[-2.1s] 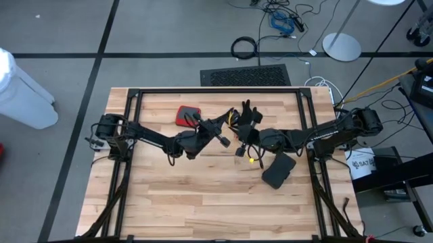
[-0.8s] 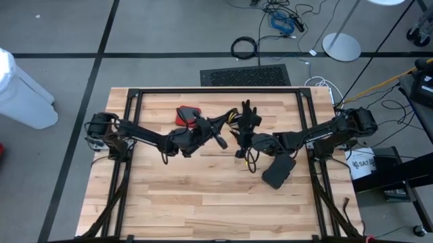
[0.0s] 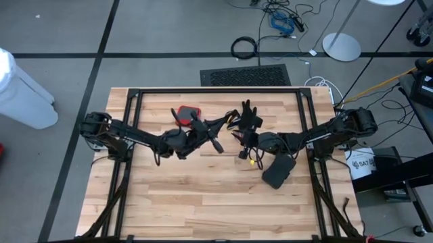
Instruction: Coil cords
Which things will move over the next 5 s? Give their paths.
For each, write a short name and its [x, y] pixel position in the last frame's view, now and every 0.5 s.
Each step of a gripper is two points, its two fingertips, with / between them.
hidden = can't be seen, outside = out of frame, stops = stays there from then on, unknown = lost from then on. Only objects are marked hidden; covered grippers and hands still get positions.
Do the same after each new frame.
yellow cord: [238, 133] [237, 138] [235, 142] [235, 142] [235, 140] [236, 136] [236, 136] [236, 135] [236, 136] stops
robot's left gripper: [226, 118]/[226, 118] [227, 127]/[227, 127] [221, 138]/[221, 138] [215, 134]/[215, 134] [220, 126]/[220, 126] [225, 120]/[225, 120] [229, 118]/[229, 118] [229, 117]/[229, 117] [228, 119]/[228, 119] [227, 123]/[227, 123] [227, 125]/[227, 125]

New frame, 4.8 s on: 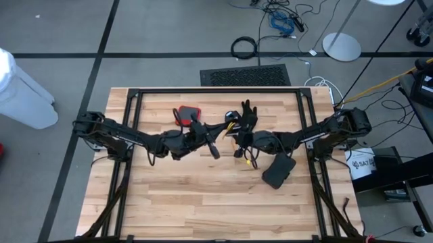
yellow cord: [235, 138] [235, 141] [233, 148] [232, 148] [232, 143] [233, 137] [233, 132] [233, 130] [233, 131] [232, 140] [229, 146]
robot's left gripper: [226, 124]/[226, 124] [227, 128]/[227, 128] [220, 140]/[220, 140] [213, 137]/[213, 137] [217, 127]/[217, 127] [224, 120]/[224, 120] [227, 116]/[227, 116] [228, 113]/[228, 113] [228, 116]/[228, 116] [230, 128]/[230, 128] [225, 135]/[225, 135]
robot's right gripper: [228, 130]/[228, 129] [230, 130]/[230, 130] [233, 132]/[233, 132] [233, 132]/[233, 132] [232, 134]/[232, 134] [227, 133]/[227, 133] [225, 128]/[225, 128] [227, 127]/[227, 127] [225, 133]/[226, 130] [224, 143]/[224, 141] [223, 153]/[223, 150]

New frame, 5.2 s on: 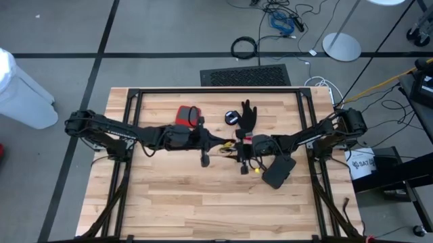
yellow cord: [228, 148] [227, 151] [226, 153] [223, 149] [220, 146] [220, 143] [221, 138] [224, 129] [227, 129] [229, 130] [227, 136]
robot's left gripper: [225, 140]/[225, 140] [225, 143]/[225, 143] [224, 146]/[224, 146] [215, 142]/[215, 142] [210, 139]/[210, 139] [207, 138]/[207, 138] [214, 127]/[214, 127] [217, 118]/[217, 118] [224, 116]/[224, 116] [227, 122]/[227, 122] [226, 129]/[226, 129]
robot's right gripper: [223, 156]/[223, 153] [224, 160]/[224, 158] [224, 154]/[224, 154] [228, 148]/[228, 148] [230, 149]/[230, 149] [226, 148]/[226, 148] [221, 143]/[221, 143] [219, 133]/[219, 133] [221, 131]/[221, 131] [225, 131]/[225, 131] [228, 133]/[228, 132]

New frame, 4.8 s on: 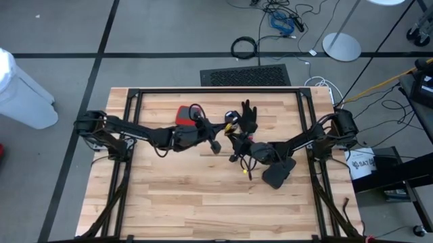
yellow cord: [228, 132] [227, 140] [225, 145] [224, 146] [226, 145] [229, 143] [231, 142] [230, 144] [226, 146] [222, 146] [220, 142]
robot's left gripper: [225, 126]/[225, 126] [224, 134]/[224, 134] [222, 139]/[222, 139] [220, 140]/[220, 140] [221, 139]/[221, 139] [227, 135]/[227, 135] [231, 134]/[231, 134] [230, 138]/[230, 138] [223, 148]/[223, 148] [217, 138]/[217, 138] [213, 137]/[213, 137]
robot's right gripper: [227, 132]/[227, 132] [228, 136]/[229, 135] [229, 142]/[230, 141] [227, 155]/[227, 154] [223, 165]/[223, 163] [214, 163]/[213, 158] [209, 160]/[209, 156] [210, 157]/[210, 157] [220, 148]/[220, 148] [222, 147]/[222, 147] [226, 145]/[226, 145]

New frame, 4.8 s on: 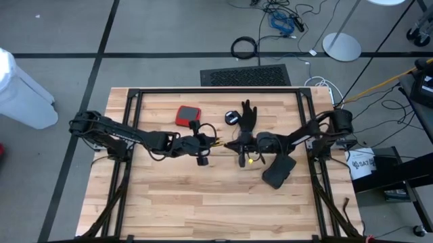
yellow cord: [220, 144] [221, 139] [222, 133] [226, 127] [229, 129] [230, 133] [229, 137] [226, 146] [224, 154] [225, 149] [227, 145]
robot's left gripper: [215, 138]/[215, 138] [213, 135]/[213, 135] [218, 124]/[218, 124] [221, 119]/[221, 119] [226, 123]/[226, 123] [224, 132]/[224, 132] [222, 137]/[222, 137] [221, 144]/[221, 144] [218, 150]/[218, 150] [218, 149]/[218, 149] [223, 137]/[223, 137]
robot's right gripper: [224, 145]/[224, 145] [226, 144]/[226, 144] [221, 137]/[221, 137] [218, 132]/[218, 132] [222, 131]/[222, 131] [225, 135]/[225, 135] [226, 139]/[227, 137] [228, 143]/[228, 141] [228, 142]/[228, 142] [228, 145]/[229, 145] [230, 155]/[231, 154]

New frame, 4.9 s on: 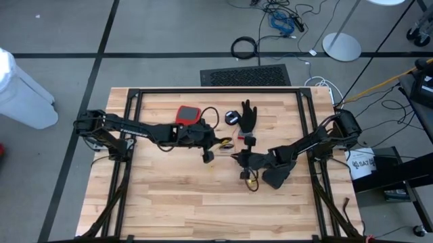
yellow cord: [226, 146] [229, 141] [231, 135] [230, 133] [226, 132] [224, 131] [223, 131] [222, 131] [221, 132] [220, 133] [218, 135]
robot's left gripper: [221, 140]/[221, 140] [228, 130]/[228, 130] [229, 129]/[229, 129] [230, 127]/[230, 127] [225, 125]/[225, 125] [220, 128]/[220, 128] [220, 126]/[220, 126] [215, 126]/[215, 126] [215, 136]/[215, 136] [218, 131]/[218, 131] [212, 131]/[212, 131]
robot's right gripper: [231, 155]/[231, 155] [227, 151]/[228, 148] [225, 147]/[226, 143] [222, 144]/[223, 141] [222, 145]/[222, 145] [224, 142]/[224, 142] [225, 159]/[225, 159] [226, 174]/[226, 174] [240, 156]/[240, 156] [236, 175]/[236, 175] [239, 178]/[239, 178]

